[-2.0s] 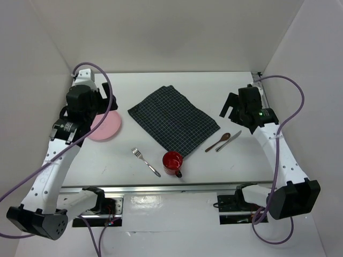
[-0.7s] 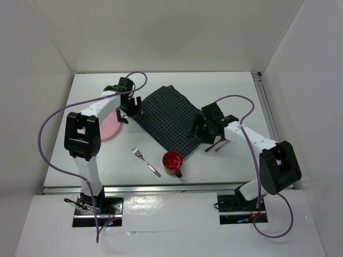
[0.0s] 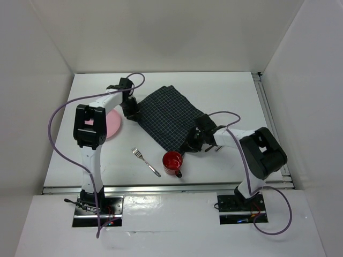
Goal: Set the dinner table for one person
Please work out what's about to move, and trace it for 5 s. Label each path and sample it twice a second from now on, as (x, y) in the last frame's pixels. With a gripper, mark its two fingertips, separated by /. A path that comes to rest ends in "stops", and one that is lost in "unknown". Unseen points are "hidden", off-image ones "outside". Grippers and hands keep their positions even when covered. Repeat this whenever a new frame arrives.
dark checked cloth placemat: (174, 121) (164, 95) (164, 112) (164, 116) (164, 116) (164, 116) (164, 116) (165, 113) (169, 118) stops
robot's left gripper: (137, 121)/(140, 119) (137, 103)/(137, 103) (130, 137)/(142, 132) (125, 113)/(134, 111) (118, 130)/(132, 125) (119, 133)/(131, 128) (125, 133)/(125, 133) (124, 128)/(124, 128) (121, 135)/(127, 132) (123, 134)/(138, 128) (131, 135)/(133, 134)
robot's right gripper: (181, 148)/(184, 150) (190, 95)/(190, 95) (190, 126)/(201, 130) (195, 118)/(203, 121) (195, 133)/(206, 140) (193, 134)/(199, 141) (194, 137)/(194, 138) (200, 128)/(200, 128) (196, 139)/(207, 147) (196, 129)/(207, 136) (193, 141)/(202, 149)

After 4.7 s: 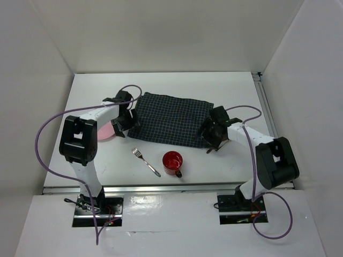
dark checked cloth placemat: (171, 120) (171, 119) (169, 106) (164, 112) (168, 121) stops
robot's left gripper: (125, 136)/(138, 131) (133, 133)/(133, 133) (131, 113)/(131, 113) (126, 121)/(126, 121) (116, 119)/(124, 115) (135, 129)/(135, 129) (133, 126)/(134, 126) (127, 127)/(130, 127) (88, 119)/(103, 109) (91, 139)/(101, 127) (93, 141)/(100, 131)
robot's right gripper: (195, 138)/(205, 146) (194, 143)/(200, 148) (198, 124)/(198, 124) (198, 125)/(198, 125) (201, 122)/(212, 130) (200, 118)/(200, 118) (201, 129)/(201, 129) (201, 128)/(201, 128) (192, 104)/(205, 109) (194, 118)/(208, 123) (195, 121)/(209, 126)

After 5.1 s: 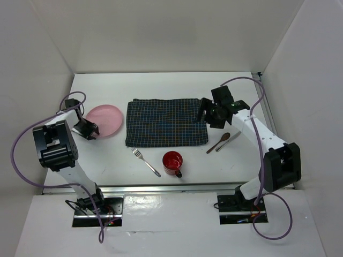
pink plate: (104, 120) (129, 109) (148, 112) (166, 119) stops
red mug: (173, 163) (173, 163) (173, 163) (173, 163) (173, 163) (173, 163) (172, 161) (188, 118) (197, 105) (197, 103) (197, 102)
robot's left gripper: (95, 138)/(98, 133) (109, 119)/(109, 119) (148, 114)/(148, 114) (152, 125)/(152, 125) (139, 122)/(153, 119) (121, 103)/(136, 98) (119, 112)/(134, 106) (116, 111)/(130, 106) (126, 142)/(139, 137) (132, 158)/(147, 151) (137, 163)/(151, 158)
robot's right gripper: (195, 121)/(210, 126) (199, 126)/(214, 131) (202, 128)/(217, 133) (204, 128)/(219, 133) (181, 142)/(196, 141) (175, 157)/(186, 153) (178, 157)/(178, 157) (192, 110)/(193, 110) (208, 105)/(209, 105) (206, 102)/(206, 102) (198, 93)/(213, 98)

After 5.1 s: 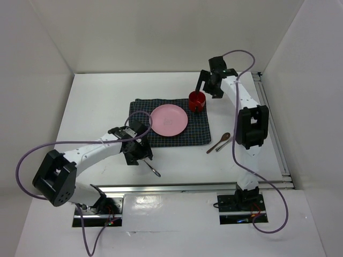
metal fork: (146, 162) (146, 162) (145, 150) (144, 130) (141, 123) (145, 123) stops
wooden spoon: (219, 142) (219, 142) (219, 142) (219, 142) (219, 142) (219, 142) (219, 142) (219, 142) (218, 142) (212, 139) (204, 135)
robot's left gripper: (138, 164)/(151, 158) (142, 166)/(150, 161) (137, 159)/(137, 159) (145, 120)/(145, 120) (140, 121)/(140, 121) (143, 121)/(147, 121) (137, 112)/(145, 112) (130, 116)/(140, 115) (130, 122)/(139, 121) (129, 121)/(138, 119) (127, 118)/(136, 117)
robot's right gripper: (198, 92)/(213, 97) (202, 78)/(218, 83) (204, 85)/(221, 90) (214, 99)/(231, 104) (219, 120)/(236, 126) (218, 134)/(234, 142) (220, 142)/(229, 149) (216, 139)/(222, 143) (215, 140)/(219, 143) (217, 132)/(217, 132) (200, 126)/(200, 126)

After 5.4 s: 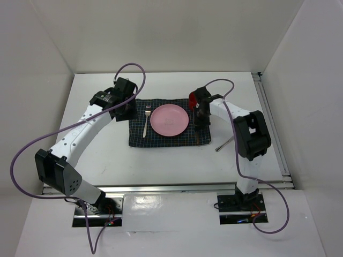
metal table knife: (229, 141) (229, 141) (229, 141) (229, 140) (228, 138) (226, 135) (226, 135) (222, 132) (209, 129) (202, 128) (201, 128)
robot's right gripper: (197, 129)/(197, 129) (192, 130)/(199, 130) (215, 125)/(223, 129) (220, 142)/(227, 146) (220, 139)/(225, 142) (225, 135)/(228, 137) (226, 134)/(228, 135) (225, 132)/(227, 132) (204, 124)/(206, 125) (201, 128)/(203, 129) (198, 126)/(209, 126)

